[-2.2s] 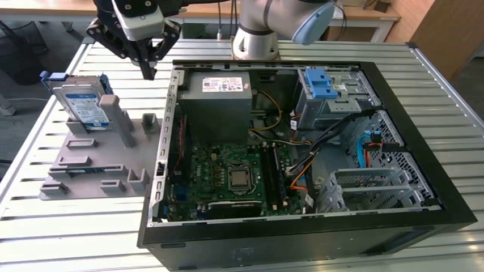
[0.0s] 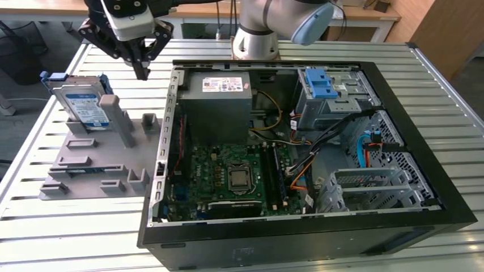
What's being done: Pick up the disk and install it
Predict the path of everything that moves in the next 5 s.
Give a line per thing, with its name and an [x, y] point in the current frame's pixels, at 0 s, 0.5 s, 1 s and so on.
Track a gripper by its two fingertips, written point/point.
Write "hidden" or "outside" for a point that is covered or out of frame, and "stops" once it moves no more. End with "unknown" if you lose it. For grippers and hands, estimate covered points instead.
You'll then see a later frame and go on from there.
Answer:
gripper: [145, 77]/[144, 77] [142, 77]/[142, 77] [140, 77]/[139, 77] [137, 76]/[137, 76] [134, 76]/[133, 76] [130, 76]/[129, 76] [126, 76]/[126, 76] [124, 76]/[124, 76] [124, 76]/[124, 76] [122, 76]/[121, 76] [119, 75]/[119, 75]

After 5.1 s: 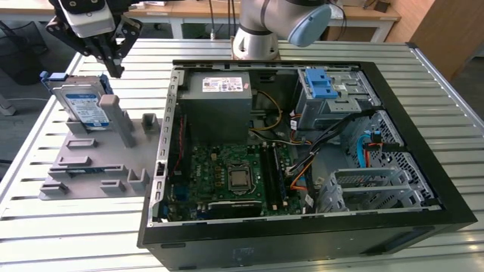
gripper: [118, 74]/[118, 74] [114, 73]/[114, 73] [112, 73]/[111, 73] [111, 73]/[110, 73] [109, 73]/[109, 73] [109, 73]/[108, 73] stops

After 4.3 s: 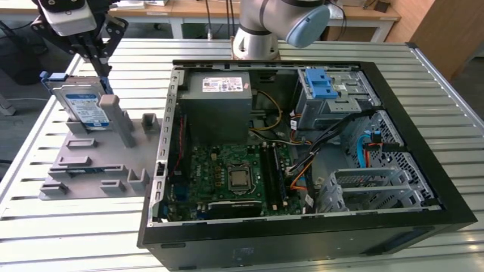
gripper: [106, 73]/[105, 73] [106, 74]/[105, 74] [105, 74]/[104, 73] [104, 74]/[104, 74] [103, 73]/[102, 73] [99, 68]/[99, 68] [90, 65]/[90, 65] [79, 65]/[79, 65] [75, 65]/[74, 65] [70, 65]/[70, 65] [64, 65]/[64, 65]

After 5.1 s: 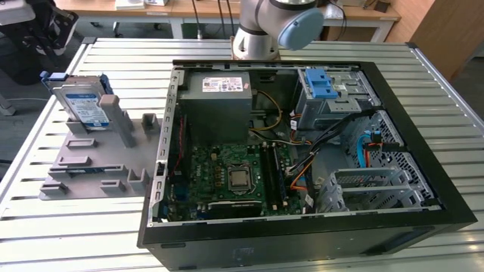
gripper: [63, 65]/[62, 65] [56, 65]/[55, 64] [49, 64]/[49, 64] stops

